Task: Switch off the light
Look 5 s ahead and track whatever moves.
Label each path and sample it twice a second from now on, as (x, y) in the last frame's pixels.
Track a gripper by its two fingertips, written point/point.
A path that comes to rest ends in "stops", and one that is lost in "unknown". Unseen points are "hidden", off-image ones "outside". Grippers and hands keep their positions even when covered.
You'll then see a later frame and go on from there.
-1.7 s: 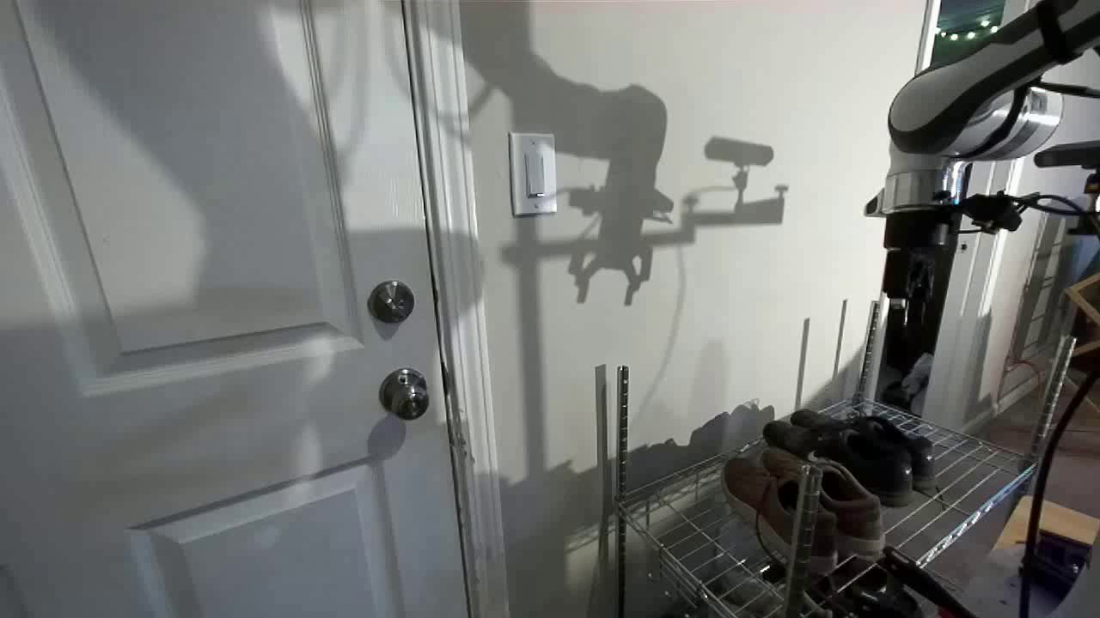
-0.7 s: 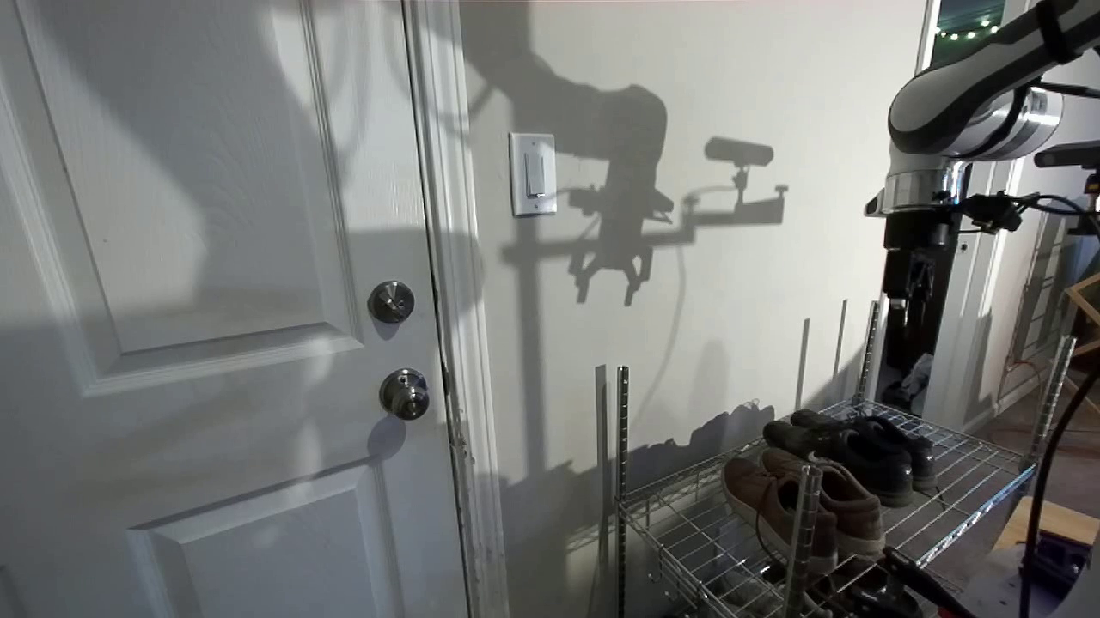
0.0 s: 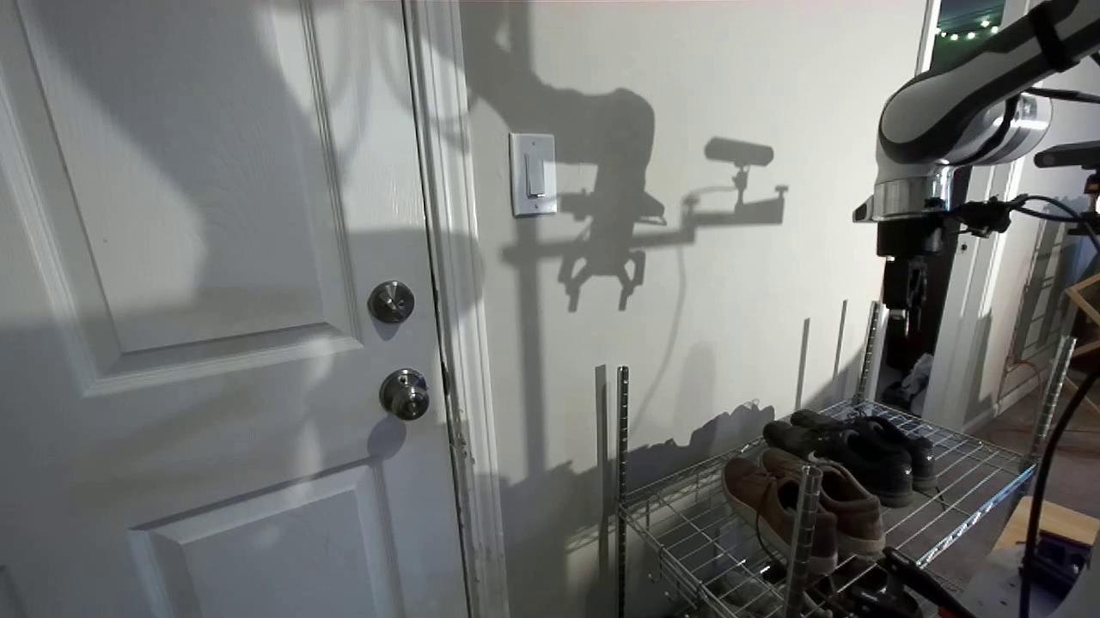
gripper: (912, 331)/(899, 336) (879, 339)/(878, 355) (839, 307)/(842, 325) (802, 316)/(810, 331) (733, 322)/(735, 326) (666, 280)/(666, 283) (646, 259)/(645, 261) (646, 259)/(645, 261) (618, 240)/(618, 240) (575, 220)/(575, 220) (549, 146)/(548, 147)

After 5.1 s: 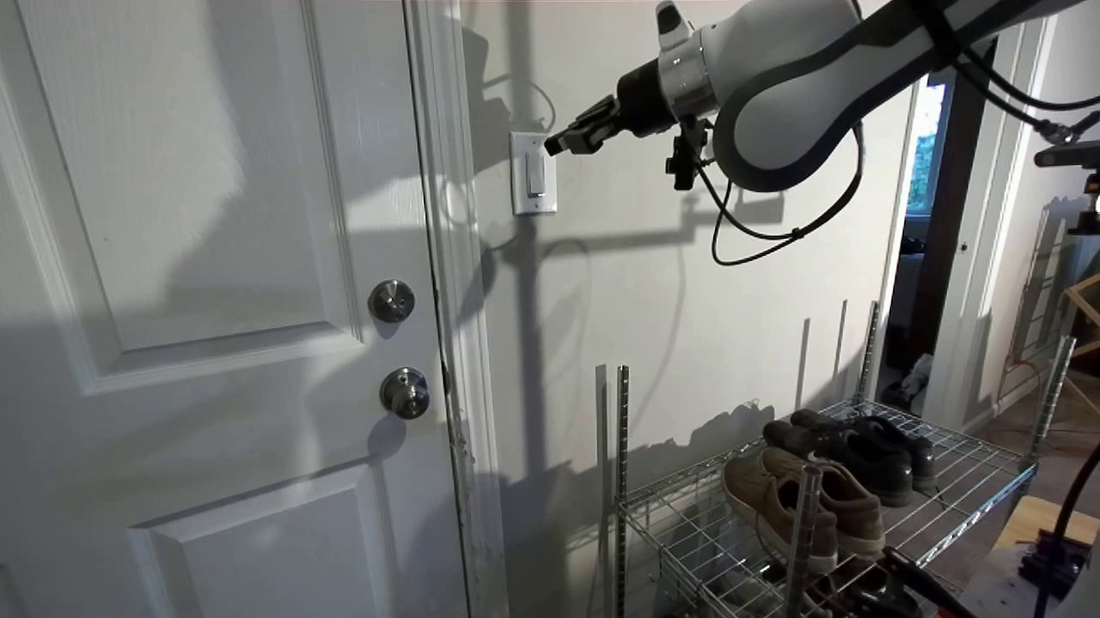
gripper: (548, 149)/(548, 150) (549, 189)/(548, 190) (546, 175)/(545, 176) (546, 188)/(546, 188) (546, 188)/(545, 188) (546, 187)/(545, 188) (546, 186)/(545, 187) (547, 183)/(546, 184) (547, 206)/(546, 207) (539, 178)/(538, 179) (541, 182)/(540, 183)

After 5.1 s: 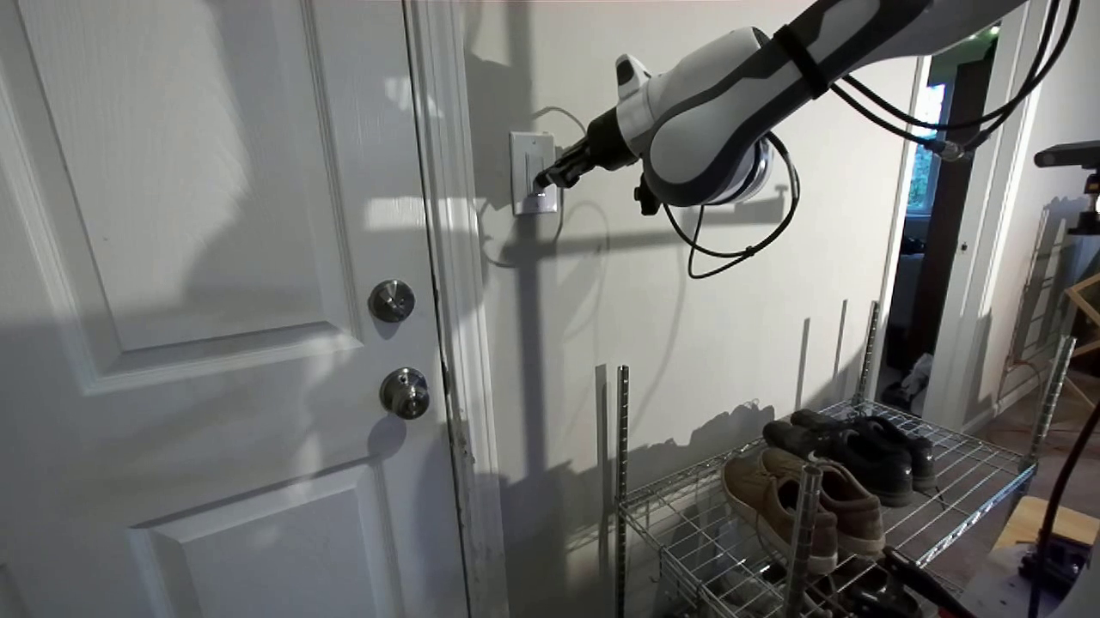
gripper: (540, 181)/(540, 182) (540, 180)/(539, 181) (540, 180)/(539, 181) (540, 214)/(540, 215) (543, 198)/(543, 199) (552, 196)/(551, 197) (541, 192)/(541, 193) (546, 185)/(546, 186) (547, 199)/(546, 201) (534, 189)/(534, 190) (530, 190)/(529, 191)

